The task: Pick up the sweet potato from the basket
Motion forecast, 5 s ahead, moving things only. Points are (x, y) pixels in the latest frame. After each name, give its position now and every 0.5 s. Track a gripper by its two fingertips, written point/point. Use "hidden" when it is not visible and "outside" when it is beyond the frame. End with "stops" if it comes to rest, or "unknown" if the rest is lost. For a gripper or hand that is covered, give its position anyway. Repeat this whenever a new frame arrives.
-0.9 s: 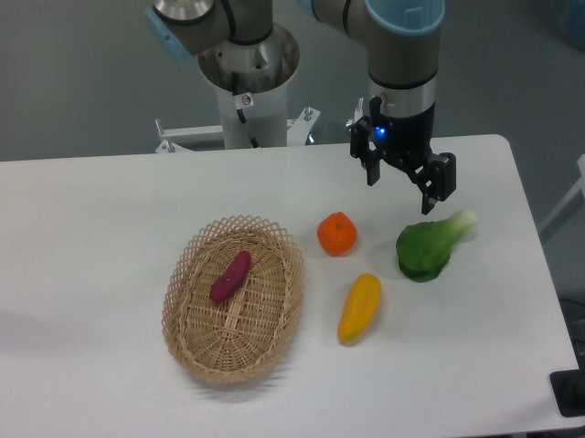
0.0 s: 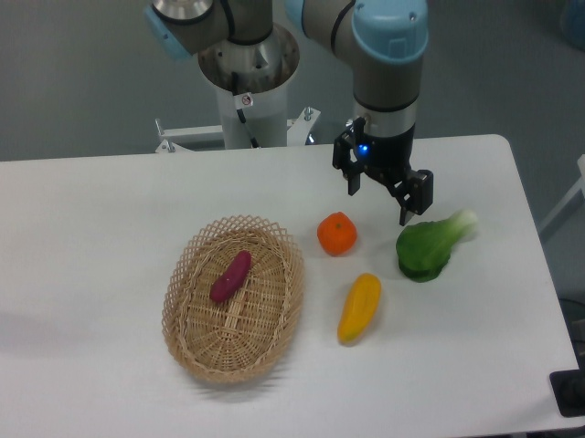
purple sweet potato: (230, 276) (230, 276) (230, 276) (230, 276) (230, 276) (230, 276) (230, 277) (231, 278) (236, 279) (283, 277) (368, 247)
gripper: (402, 222)/(355, 194) (386, 228)/(338, 203) (336, 252)/(288, 230) (278, 286)/(233, 267) (254, 289)/(213, 268) (251, 290)/(211, 269) (249, 295)/(215, 276) (239, 291)/(224, 282) (238, 291)/(226, 284) (289, 294)/(276, 287) (382, 255)/(368, 247)

